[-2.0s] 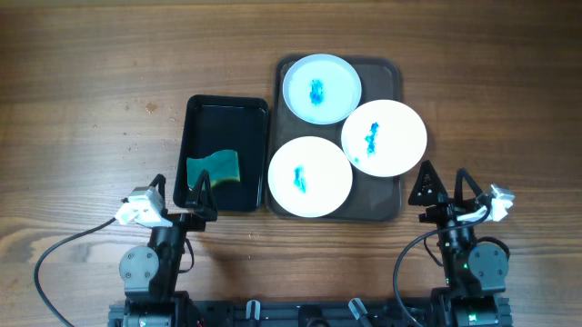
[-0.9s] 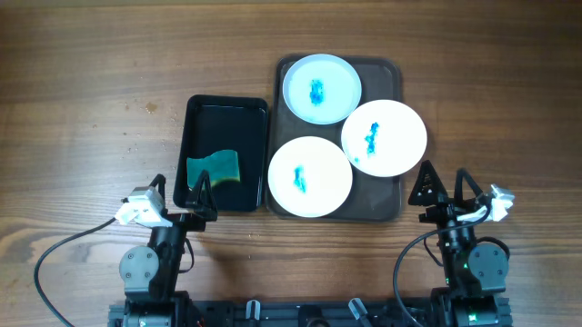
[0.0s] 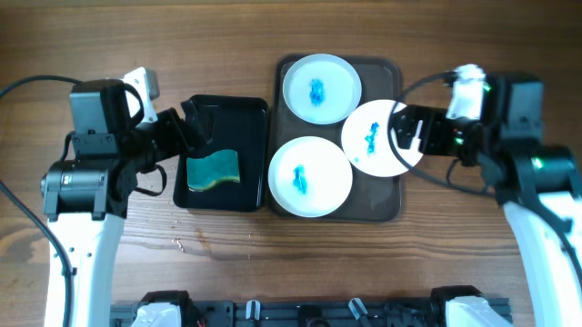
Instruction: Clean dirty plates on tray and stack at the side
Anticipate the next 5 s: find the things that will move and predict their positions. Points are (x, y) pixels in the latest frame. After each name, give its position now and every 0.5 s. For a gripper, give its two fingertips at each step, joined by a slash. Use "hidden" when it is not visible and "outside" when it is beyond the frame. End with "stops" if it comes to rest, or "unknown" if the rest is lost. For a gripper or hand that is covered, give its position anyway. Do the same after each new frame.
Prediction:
white plate with blue stain: (310, 176) (310, 176) (309, 171) (308, 164) (308, 164) (307, 166) (306, 170) (304, 175) (302, 173) (303, 169) (309, 159)
green and yellow sponge: (214, 170) (214, 170) (214, 170) (224, 161) (250, 136) (296, 144) (304, 165) (311, 178) (292, 181) (290, 185) (298, 172)
robot's left gripper: (168, 127)/(211, 112) (175, 147)/(217, 131) (192, 152)/(229, 140) (213, 171)/(215, 170) (219, 140)/(220, 140) (307, 155)/(307, 155) (319, 159)/(319, 159) (298, 179)/(299, 179) (305, 171)/(305, 171) (306, 191)/(307, 191) (281, 172)/(281, 172)
robot's right gripper: (392, 120)/(437, 123) (333, 176)/(351, 178) (345, 171)/(345, 171) (347, 170)/(347, 170) (348, 171)/(348, 171) (348, 172)/(348, 172) (348, 174)/(348, 174) (345, 176)/(345, 176) (347, 175)/(348, 175) (343, 176)/(344, 176) (341, 175)/(341, 175)

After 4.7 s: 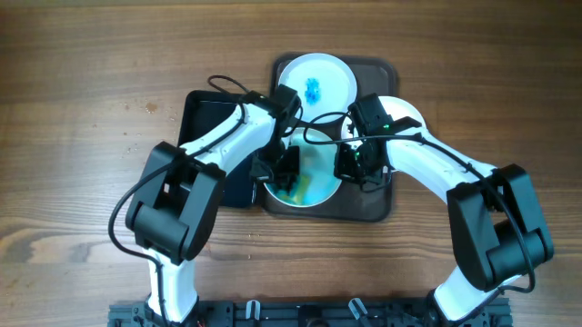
white plate with blue stain: (303, 167) (312, 154) (315, 152) (309, 165) (274, 137) (233, 100) (224, 92) (225, 86) (274, 72) (416, 106) (489, 137)
pinkish white plate with blue stain: (383, 134) (394, 129) (399, 126) (400, 126) (401, 126) (402, 126) (403, 126) (403, 126) (403, 126) (403, 126) (387, 133)
pale blue plate with blue stain: (317, 88) (324, 77) (328, 71) stops
green and yellow sponge: (290, 187) (303, 162) (286, 145) (234, 138) (220, 149) (216, 166) (214, 173) stops
robot's left gripper: (284, 186)/(284, 186) (291, 153)/(292, 153) (333, 141)/(333, 141) (250, 138)/(250, 138) (186, 171)/(224, 154) (118, 150)/(160, 119) stops
robot's right gripper: (342, 176)/(342, 176) (347, 170)/(347, 170) (351, 169)/(351, 169) (344, 168)/(349, 169) (354, 144)/(354, 144) (291, 75)/(291, 75) (256, 76)/(256, 76) (245, 64)/(245, 64) (272, 92)/(272, 92) (539, 112)/(539, 112) (497, 139)/(512, 155)

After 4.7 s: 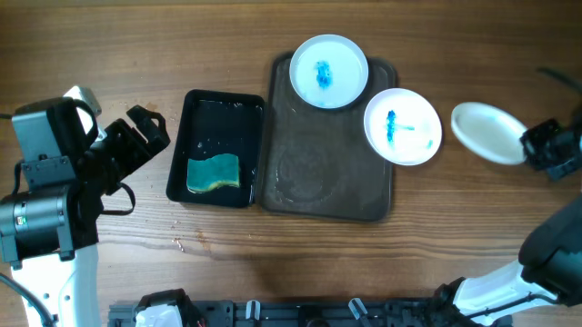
white plate with blue stain: (489, 134) (488, 139) (487, 144) (486, 149) stops
pinkish white plate with blue stain: (403, 126) (377, 137) (351, 148) (325, 159) (324, 159) (323, 159) (323, 159) (321, 158) (320, 159) (320, 157) (318, 172)
green and yellow sponge: (214, 173) (214, 173) (214, 173) (214, 173) (214, 174) (215, 175) (216, 177) (222, 144) (316, 149) (314, 148) (336, 174)
robot's left gripper: (119, 150)/(161, 119) (119, 150)/(161, 119) (119, 150)/(161, 120) (119, 150)/(161, 120) (135, 149)/(173, 120) (217, 172)/(218, 172) (213, 169)/(222, 166) (211, 133)/(211, 133) (313, 135)/(314, 135) (313, 139)/(314, 139) (336, 167)/(336, 167)
robot's right gripper: (528, 159)/(528, 159) (436, 96)/(459, 102) (429, 124)/(429, 124) (365, 146)/(365, 146) (366, 135)/(376, 134) (364, 143)/(374, 142) (363, 150)/(377, 151) (359, 157)/(361, 157) (358, 162)/(359, 162) (358, 165)/(359, 165) (357, 168)/(357, 168)

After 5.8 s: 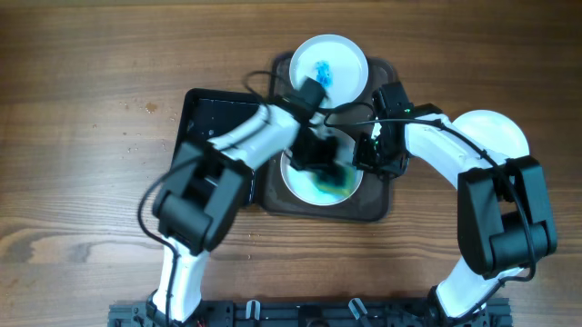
pinkish white plate with blue stain: (321, 166) (315, 163) (316, 156) (320, 159) (319, 161) (316, 154) (292, 120) (226, 91) (229, 94) (232, 93) (235, 91)
green and yellow sponge: (334, 179) (311, 188) (318, 154) (327, 167) (274, 179) (209, 169) stops
robot's left gripper: (332, 170)/(332, 170) (311, 183)/(312, 183) (312, 139)/(312, 139) (339, 165)/(339, 165) (290, 162)/(290, 162) (201, 165)/(216, 158) (132, 139)/(173, 109) (128, 150)/(170, 120) stops
robot's right gripper: (361, 167)/(361, 168) (355, 169)/(355, 169) (359, 165)/(360, 165) (360, 165)/(361, 165) (357, 166)/(357, 166) (358, 163)/(358, 163) (327, 110)/(327, 110) (260, 74)/(260, 74) (254, 77)/(254, 77) (250, 66)/(251, 66) (249, 68)/(249, 67)

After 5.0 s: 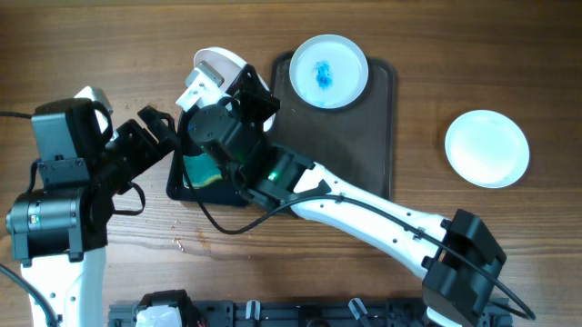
pinkish white plate with blue stain: (235, 91) (236, 90) (347, 83) (438, 103) (479, 141) (487, 146) stops
pale blue plate with blue stain: (328, 71) (328, 71) (328, 71) (328, 71) (328, 71) (328, 71) (328, 71) (328, 81) (332, 112) (336, 154) (330, 163)
robot's left gripper: (128, 150)/(170, 120) (128, 150)/(170, 120) (128, 150)/(170, 120) (128, 151)/(170, 121) (128, 151)/(170, 121) (128, 151)/(170, 121) (128, 151)/(170, 121) (128, 151)/(170, 121) (128, 151)/(170, 121) (126, 142)/(168, 113) (196, 168)/(221, 156)
robot's right gripper: (249, 68)/(249, 67) (251, 67)/(251, 67) (286, 96)/(286, 96) (504, 145)/(504, 145) (521, 159)/(533, 173) (445, 144)/(446, 145) (357, 42)/(393, 38) (367, 72)/(368, 72) (377, 80)/(377, 80) (366, 163)/(377, 167) (377, 144)/(392, 144)

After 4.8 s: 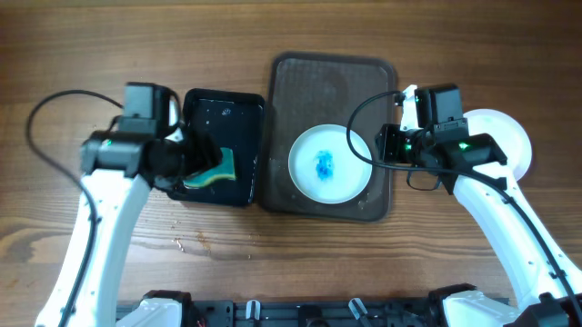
pale blue plate with blue stain: (330, 163) (330, 163) (330, 163) (328, 165) (326, 166) (325, 168) (327, 162) (330, 157) (326, 159) (324, 167) (316, 166)
green and yellow sponge: (208, 168) (211, 169) (229, 151) (263, 148) (302, 164) (340, 179) (344, 171) (348, 162) (323, 152) (325, 172) (302, 180)
robot's left gripper: (178, 163)/(211, 145) (212, 169)/(213, 169) (209, 143)/(209, 143) (310, 138)/(310, 138) (296, 154)/(296, 154) (343, 180)/(343, 180) (293, 172)/(293, 172) (355, 159)/(355, 159) (307, 133)/(307, 133) (341, 184)/(341, 184) (287, 176)/(288, 176)
robot's right gripper: (376, 138)/(391, 139) (377, 146)/(392, 146) (367, 162)/(386, 162) (365, 160)/(366, 160) (358, 164)/(359, 164) (362, 165)/(362, 165) (355, 166)/(355, 166) (369, 161)/(370, 161) (362, 163)/(362, 163) (363, 167)/(363, 167) (356, 170)/(356, 170)

